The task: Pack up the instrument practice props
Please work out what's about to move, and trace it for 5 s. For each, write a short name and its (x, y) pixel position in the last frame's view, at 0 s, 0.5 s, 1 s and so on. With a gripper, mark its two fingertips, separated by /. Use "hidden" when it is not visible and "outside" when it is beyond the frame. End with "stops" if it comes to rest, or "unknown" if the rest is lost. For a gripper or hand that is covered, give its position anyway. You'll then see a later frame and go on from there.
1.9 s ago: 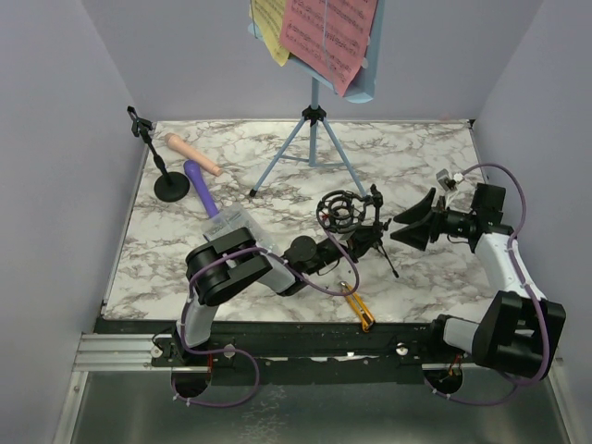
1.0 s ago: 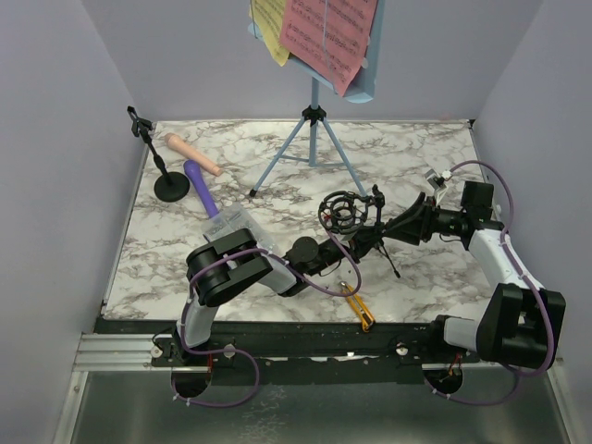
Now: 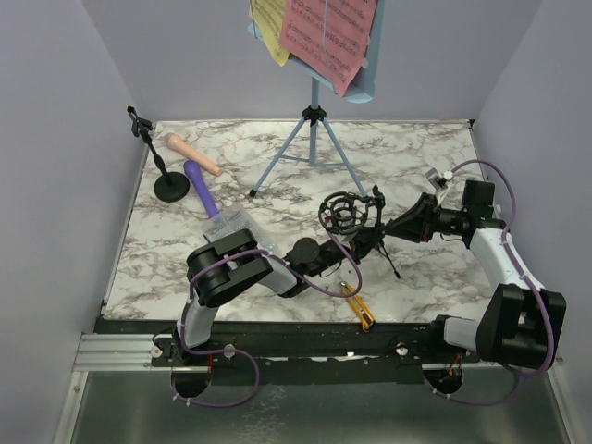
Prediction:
robot's left gripper: (380, 229)/(383, 233) (379, 234)/(382, 237) (380, 237)/(383, 240) (378, 241)/(380, 244) (378, 239)/(381, 242) (378, 239)/(380, 242) (378, 239)/(380, 242) (378, 240)/(381, 243) (380, 240)/(382, 243) stops
robot's right gripper: (386, 229)/(386, 226) (386, 235)/(386, 230) (392, 231)/(393, 226) (388, 244)/(396, 215) (386, 234)/(389, 226) (385, 234)/(385, 233) (384, 234)/(384, 233) (384, 233)/(384, 232) (385, 236)/(385, 233) (386, 240)/(387, 233) (389, 252)/(392, 220)

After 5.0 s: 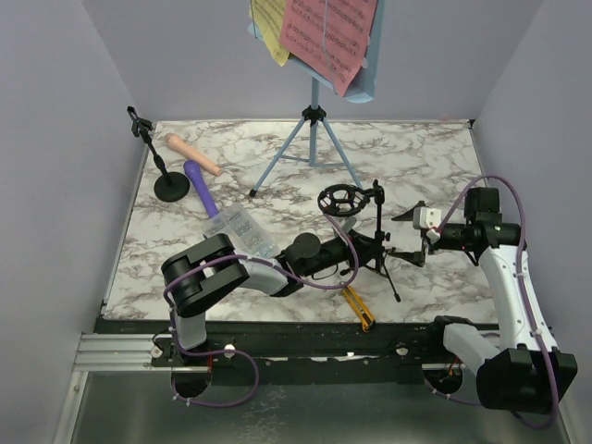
black tripod microphone stand with shock mount: (363, 229) (361, 228) (359, 226) (357, 224) (358, 225) (357, 223) (357, 224) (356, 223) (350, 217) (351, 209) (358, 210)
robot's left gripper: (382, 243)/(384, 246) (380, 243)/(383, 246) (378, 237)/(381, 240) (378, 236)/(381, 239) (378, 236)/(381, 239) (379, 235)/(381, 238) (379, 235)/(382, 238) (380, 237)/(382, 240) (370, 229)/(373, 231) (373, 214)/(376, 217) (378, 214)/(382, 216)
robot's right gripper: (389, 252)/(392, 220) (385, 232)/(393, 215) (381, 233)/(384, 231) (381, 230)/(382, 229) (382, 231)/(382, 230) (381, 231)/(382, 226) (384, 233)/(384, 225) (385, 235)/(385, 227) (381, 232)/(387, 207) (387, 202)/(386, 215) (381, 196)/(381, 205)

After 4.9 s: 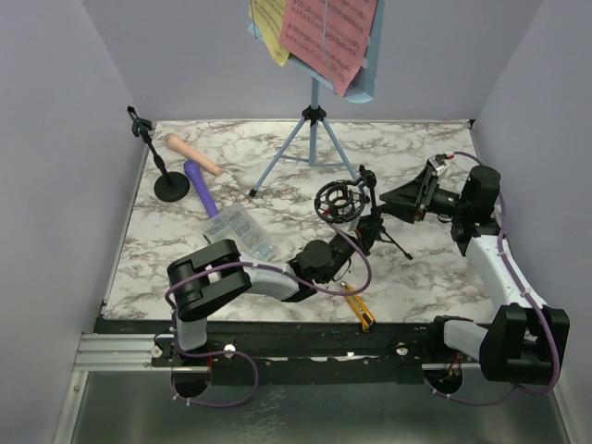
black tripod microphone stand with shock mount: (358, 210) (360, 208) (366, 207) (364, 206) (360, 205) (358, 209) (355, 214) (350, 220) stops
robot's left gripper: (378, 216)/(382, 218) (378, 212)/(382, 215) (379, 212)/(383, 214) (380, 213)/(384, 214) (383, 216)/(386, 217) (382, 227)/(385, 229) (372, 227)/(375, 229) (362, 230)/(365, 234) (365, 223)/(368, 227) (369, 226)/(372, 230) (370, 225)/(373, 229)
robot's right gripper: (382, 195)/(381, 206) (381, 199)/(381, 203) (381, 201)/(381, 202) (382, 199)/(383, 201) (380, 201)/(381, 200) (380, 216)/(380, 212) (382, 215)/(381, 189) (379, 214)/(382, 204) (376, 223)/(376, 223) stops

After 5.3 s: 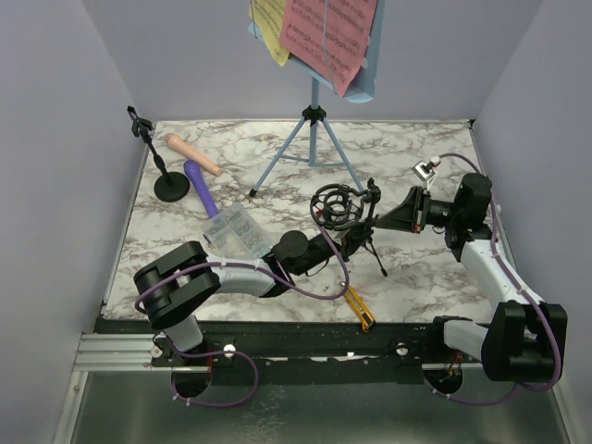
black tripod microphone stand with shock mount: (350, 218) (347, 215) (347, 215) (354, 220) (357, 221) (355, 224) (353, 227) (332, 216) (303, 201) (277, 184) (262, 159)
robot's left gripper: (370, 225)/(373, 229) (368, 223)/(371, 226) (366, 231)/(369, 234) (372, 236)/(374, 238) (377, 233)/(379, 234) (380, 230)/(382, 231) (377, 237)/(379, 241) (353, 223)/(357, 226) (332, 219)/(335, 222) (284, 188)/(288, 189) (212, 160)/(217, 160)
robot's right gripper: (375, 223)/(375, 223) (369, 218)/(370, 216) (368, 225)/(368, 221) (374, 227)/(374, 222) (380, 221)/(380, 216) (382, 230)/(382, 208) (383, 237)/(393, 202) (383, 252)/(391, 222) (385, 250)/(395, 223) stops

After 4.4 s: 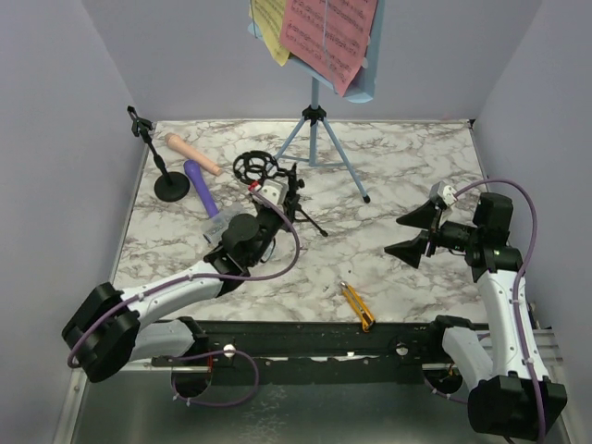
black tripod microphone stand with shock mount: (278, 188) (264, 162) (249, 136) (238, 116) (231, 129) (225, 137) stops
robot's left gripper: (294, 192)/(298, 194) (217, 165)/(222, 165) (219, 140)/(223, 140) (225, 120)/(228, 120) (227, 131)/(231, 131) (225, 142)/(234, 141) (213, 142)/(242, 139) (217, 154)/(245, 151) (162, 157)/(190, 148) (140, 157)/(162, 147) (150, 140)/(152, 139)

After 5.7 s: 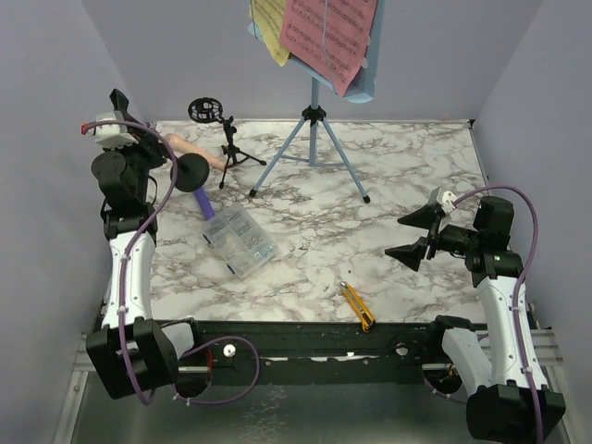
black round-base microphone stand: (161, 147) (274, 190) (346, 222) (367, 222) (371, 221) (373, 220) (373, 220) (374, 222) (377, 217) (380, 212) (381, 211)
robot's left gripper: (153, 130)/(154, 130) (281, 172)/(282, 173) (360, 209)/(360, 209) (374, 202)/(374, 202) (354, 199)/(368, 225) (364, 214)/(371, 240) (377, 217)/(377, 234) (379, 223)/(379, 228) (379, 222)/(382, 226) (380, 212)/(387, 213) (362, 223)/(395, 243)
robot's right gripper: (386, 249)/(398, 220) (386, 255)/(389, 224) (370, 258)/(361, 229) (363, 251)/(362, 248) (368, 250)/(367, 247) (369, 250)/(367, 246) (368, 251)/(367, 247) (369, 253)/(367, 249) (370, 252)/(368, 248) (369, 242)/(370, 239) (370, 246)/(370, 242)

